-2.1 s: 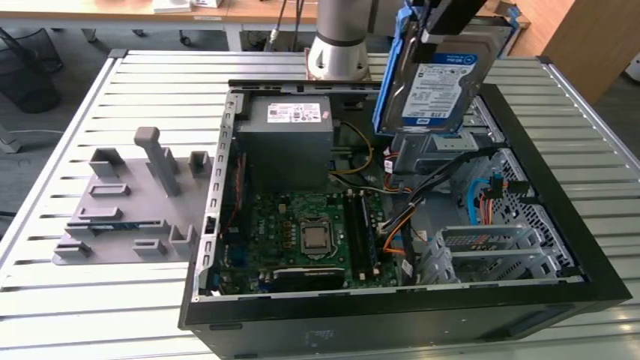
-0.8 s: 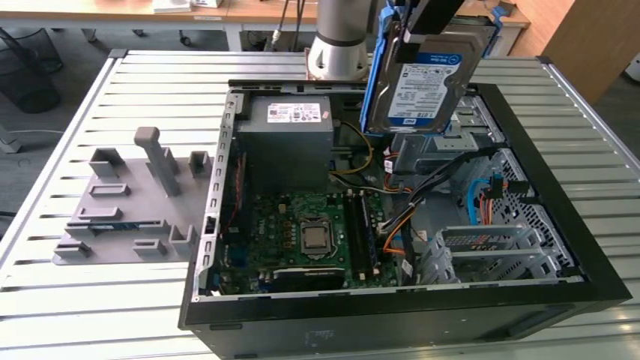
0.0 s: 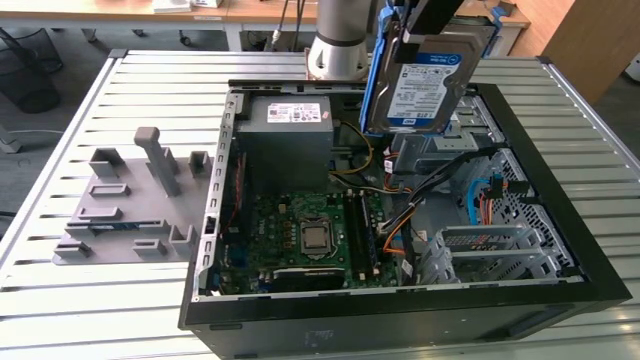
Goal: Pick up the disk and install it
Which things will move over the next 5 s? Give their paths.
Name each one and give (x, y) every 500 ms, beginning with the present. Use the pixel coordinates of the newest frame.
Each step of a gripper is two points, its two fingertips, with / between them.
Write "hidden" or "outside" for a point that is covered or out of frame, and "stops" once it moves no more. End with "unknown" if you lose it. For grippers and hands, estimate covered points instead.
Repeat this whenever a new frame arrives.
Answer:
hard disk in blue caddy: (432, 77) (433, 81) (434, 84) (435, 87) (436, 90) (437, 93) (438, 96) (440, 102) (443, 110) (447, 120) (448, 122)
gripper: (396, 46)/(401, 61) (397, 49)/(402, 64) (398, 54)/(403, 69) (399, 59)/(405, 75) (400, 63)/(406, 79) (401, 66)/(407, 82) (402, 67)/(407, 83) (403, 71)/(409, 88) (405, 78)/(412, 96) (409, 87)/(415, 106) (409, 90)/(416, 109)

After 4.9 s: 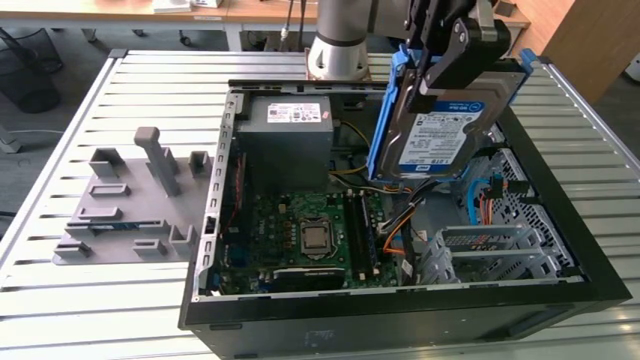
hard disk in blue caddy: (448, 122) (448, 123) (450, 125) (452, 130) (454, 134) (456, 139) (460, 146) (461, 150) (463, 153) (466, 160) (469, 164)
gripper: (409, 90)/(416, 109) (410, 90)/(416, 109) (410, 92)/(417, 111) (413, 99)/(420, 119) (414, 103)/(421, 123) (416, 106)/(423, 127) (419, 115)/(427, 137) (419, 116)/(427, 138) (421, 120)/(429, 142) (424, 128)/(432, 152) (425, 131)/(433, 155)

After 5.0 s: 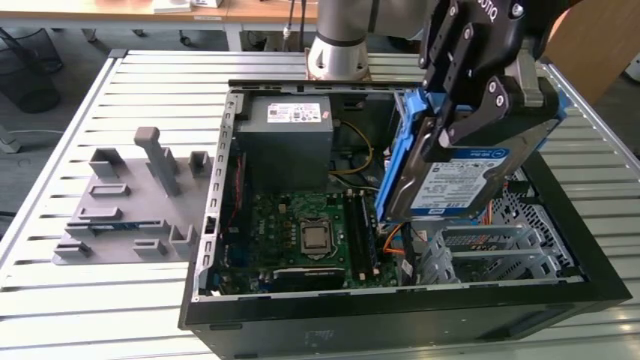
hard disk in blue caddy: (469, 164) (475, 166) (480, 169) (486, 175) (493, 178) (502, 179) (510, 179) (517, 180) (524, 180) (531, 181) (535, 182)
gripper: (425, 131)/(433, 155) (436, 132)/(445, 156) (437, 136)/(446, 160) (440, 144)/(449, 169) (449, 145)/(459, 170) (458, 146)/(469, 171) (459, 146)/(470, 171) (470, 146)/(481, 171) (482, 147)/(494, 172) (484, 148)/(496, 173) (493, 150)/(505, 174)

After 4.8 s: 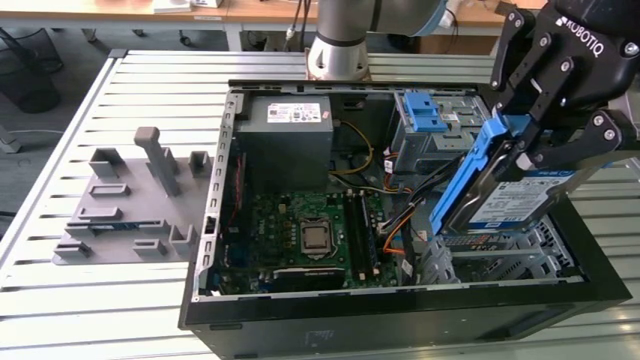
hard disk in blue caddy: (535, 181) (534, 184) (533, 187) (535, 191) (539, 193) (545, 194) stops
gripper: (490, 149)/(502, 174) (492, 153)/(504, 178) (492, 154)/(504, 179) (493, 158)/(506, 183) (498, 160)/(511, 185) (505, 161)/(518, 186) (506, 163)/(519, 188) stops

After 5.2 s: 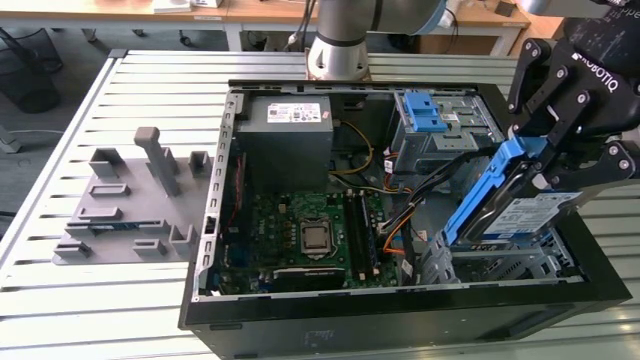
hard disk in blue caddy: (545, 198) (544, 199) (543, 200) (543, 200) (542, 201) (541, 203) (539, 205) (536, 207) (534, 210) (531, 212) (530, 214)
gripper: (508, 166)/(521, 190) (507, 168)/(519, 192) (507, 169)/(519, 193) (507, 170)/(520, 194) (506, 171)/(520, 195) (506, 172)/(519, 196) (504, 174)/(517, 198) (502, 177)/(515, 201) (500, 179)/(512, 203) (498, 181)/(511, 205) (497, 183)/(509, 207)

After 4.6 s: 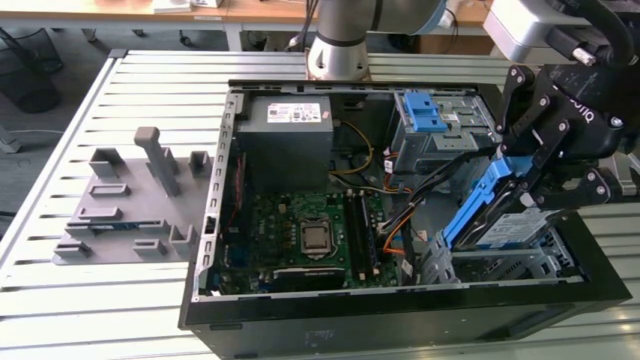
hard disk in blue caddy: (531, 213) (529, 214) (527, 216) (526, 217) (524, 219) (523, 220) (522, 221) (521, 223) (519, 224) stops
gripper: (498, 182)/(510, 206) (497, 184)/(509, 207) (496, 185)/(507, 209) (494, 187)/(506, 211) (493, 189)/(504, 213) (491, 191)/(502, 215) (490, 193)/(501, 216) (489, 194)/(500, 218) (487, 196)/(498, 219) stops

